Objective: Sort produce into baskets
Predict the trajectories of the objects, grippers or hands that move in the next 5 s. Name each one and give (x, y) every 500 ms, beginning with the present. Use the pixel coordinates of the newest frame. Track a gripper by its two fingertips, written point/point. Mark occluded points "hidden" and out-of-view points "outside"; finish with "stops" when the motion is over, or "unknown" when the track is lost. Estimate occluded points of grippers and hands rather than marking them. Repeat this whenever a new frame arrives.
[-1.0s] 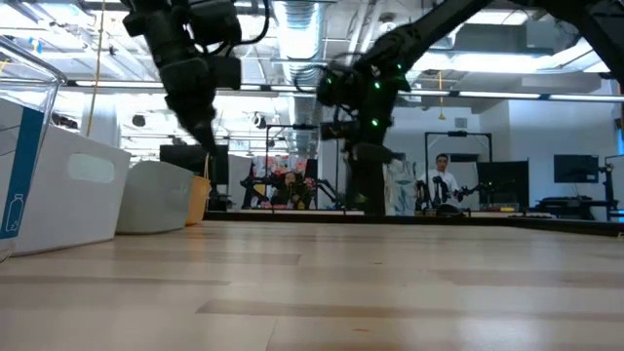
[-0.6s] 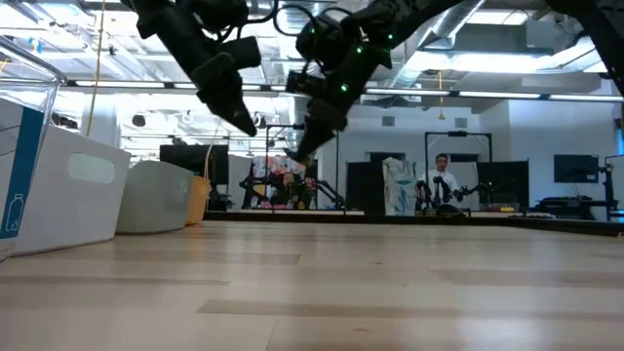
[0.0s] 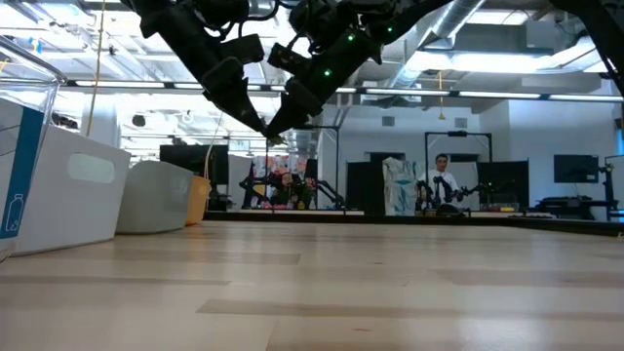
small green vegetable: (272, 134) (271, 132) (271, 132) (244, 142) (151, 134) (92, 133) hidden hidden hidden hidden hidden
robot's left gripper: (260, 129)/(261, 129) (260, 129)/(260, 129) (260, 129)/(260, 129) (239, 138)/(239, 138) (148, 125)/(148, 124) (92, 121)/(90, 119) (133, 108)/(130, 104) (162, 76)/(160, 72) (160, 93)/(159, 90) (157, 98)/(157, 98) (157, 99)/(157, 99)
robot's right gripper: (267, 134)/(268, 134) (268, 135)/(269, 134) (267, 135)/(269, 134) (298, 124)/(302, 123) (360, 131)/(366, 133) (394, 112)/(399, 118) (431, 98)/(435, 106) (452, 87)/(453, 97) (456, 109)/(456, 112) (462, 110)/(462, 111) (467, 119)/(467, 120)

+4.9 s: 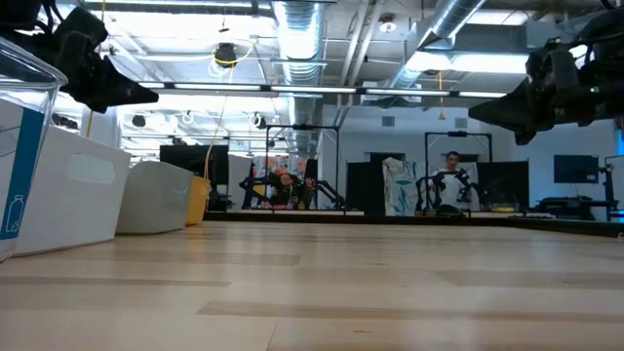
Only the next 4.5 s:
robot's left gripper: (157, 99)/(157, 99) (157, 99)/(157, 99) (161, 119)/(161, 119) (171, 95)/(171, 95) stops
robot's right gripper: (467, 116)/(467, 117) (470, 142)/(470, 143) (470, 152)/(471, 152) stops

